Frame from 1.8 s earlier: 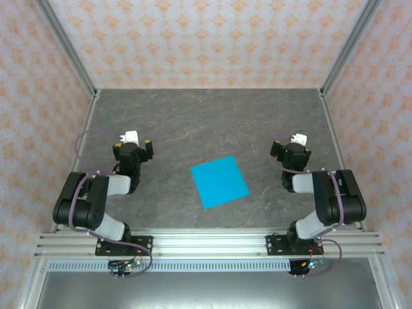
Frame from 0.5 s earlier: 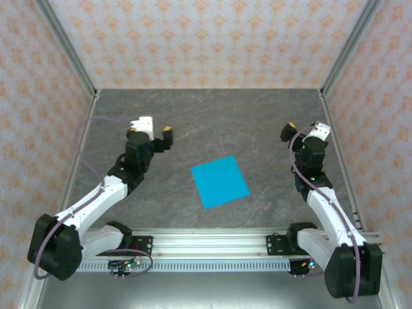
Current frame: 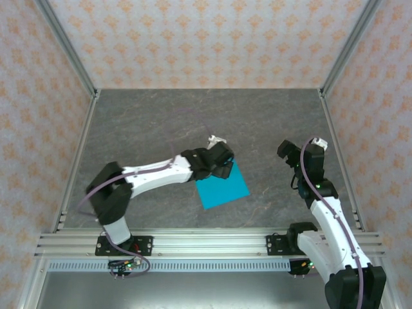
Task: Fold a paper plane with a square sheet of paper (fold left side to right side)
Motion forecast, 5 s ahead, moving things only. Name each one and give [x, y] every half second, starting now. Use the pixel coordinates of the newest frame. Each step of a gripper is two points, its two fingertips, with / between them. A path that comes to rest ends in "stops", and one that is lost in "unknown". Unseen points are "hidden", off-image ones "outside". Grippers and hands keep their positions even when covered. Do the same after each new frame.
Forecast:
blue paper sheet: [220, 182] [220, 182] [220, 182] [218, 173] [218, 168] [218, 168] [218, 168] [218, 168] [217, 167] [213, 166] [218, 158]
robot's left gripper: [202, 157]/[225, 165] [208, 175]/[230, 179] [208, 177]/[228, 182] [207, 163]/[224, 172] [208, 159]/[225, 168] [198, 166]/[215, 167] [201, 174]/[217, 173] [201, 174]/[216, 173] [202, 174]/[216, 173] [201, 173]/[216, 172] [177, 157]/[192, 152]
robot's right gripper: [287, 144]/[307, 157] [285, 146]/[305, 158] [285, 147]/[305, 159] [286, 148]/[306, 160] [278, 150]/[298, 161] [247, 149]/[268, 156] [228, 151]/[249, 155] [224, 153]/[245, 156] [218, 157]/[237, 159] [218, 160]/[230, 161] [212, 161]/[217, 162]

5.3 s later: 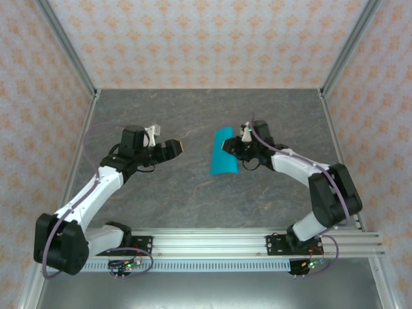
blue paper sheet: [224, 151] [233, 124] [227, 123] [222, 126] [219, 138] [216, 158] [214, 168] [215, 166] [219, 163] stops
robot's left gripper: [168, 154]/[182, 148] [179, 135]/[188, 132] [201, 122]/[207, 127] [207, 128]/[208, 130] [205, 142]/[205, 143] [201, 167]/[201, 167] [199, 168]/[200, 168] [199, 166]/[206, 165] [209, 159]/[218, 156] [219, 164]/[229, 161] [219, 162]/[227, 160]
robot's right gripper: [222, 148]/[226, 150] [233, 120]/[234, 121] [227, 121]/[227, 119] [226, 123]/[226, 121] [228, 128]/[237, 125] [230, 140]/[245, 142] [228, 159]/[232, 161] [228, 164]/[232, 166] [227, 164]/[232, 166] [228, 163]/[233, 165] [235, 148]/[241, 153]

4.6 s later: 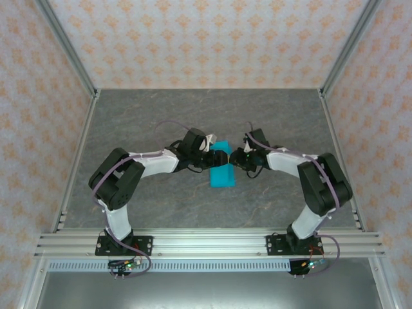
robot's left gripper: [219, 163]/[228, 161] [219, 162]/[227, 160] [220, 161]/[225, 159] [209, 159]/[219, 157] [208, 165]/[219, 163] [209, 168]/[219, 166] stops
robot's right gripper: [231, 162]/[236, 164] [233, 152]/[239, 157] [226, 154]/[230, 158] [230, 159]/[230, 159] [232, 158]/[232, 158] [236, 154]/[243, 158] [242, 155]/[249, 158] stops

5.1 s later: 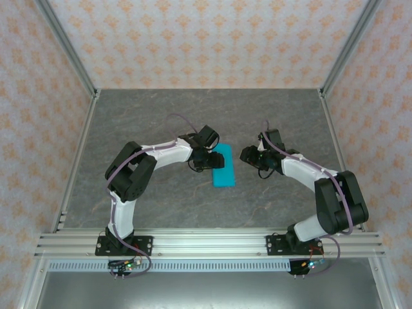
robot's right gripper: [242, 157]/[250, 160] [242, 157]/[250, 161] [242, 157]/[249, 161] [239, 159]/[246, 163] [237, 163]/[244, 166] [236, 163]/[243, 166] [235, 166]/[238, 167] [233, 166]/[235, 167] [236, 163]/[237, 164] [239, 158]/[240, 159] [235, 164]/[235, 165]

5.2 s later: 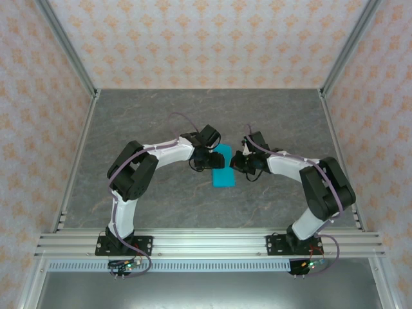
robot's left gripper: [209, 168]/[221, 167] [209, 168]/[221, 167] [209, 168]/[221, 167] [209, 168]/[221, 167] [199, 163]/[211, 161] [220, 165]/[224, 164] [217, 168]/[220, 168] [205, 168]/[208, 167] [222, 164]/[224, 164] [220, 168]/[222, 167] [220, 168]/[222, 167]
robot's right gripper: [231, 166]/[232, 166] [230, 167]/[230, 167] [230, 168]/[231, 169] [230, 168]/[231, 168] [230, 168]/[231, 168] [230, 168]/[231, 168] [230, 168]/[231, 168] [230, 168]/[231, 168] [230, 168]/[231, 168] [230, 168]/[230, 168] [228, 150]/[229, 150]

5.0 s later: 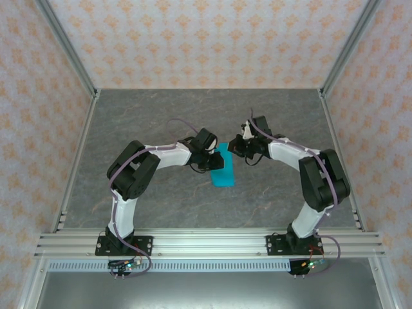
robot's left gripper: [220, 168]/[222, 167] [220, 168]/[222, 167] [221, 172]/[223, 171] [218, 186]/[220, 186] [218, 176]/[221, 175] [216, 174]/[219, 174] [215, 177]/[217, 177] [215, 186]/[217, 186] [215, 188]/[217, 188] [218, 179]/[221, 179] [218, 184]/[220, 185]

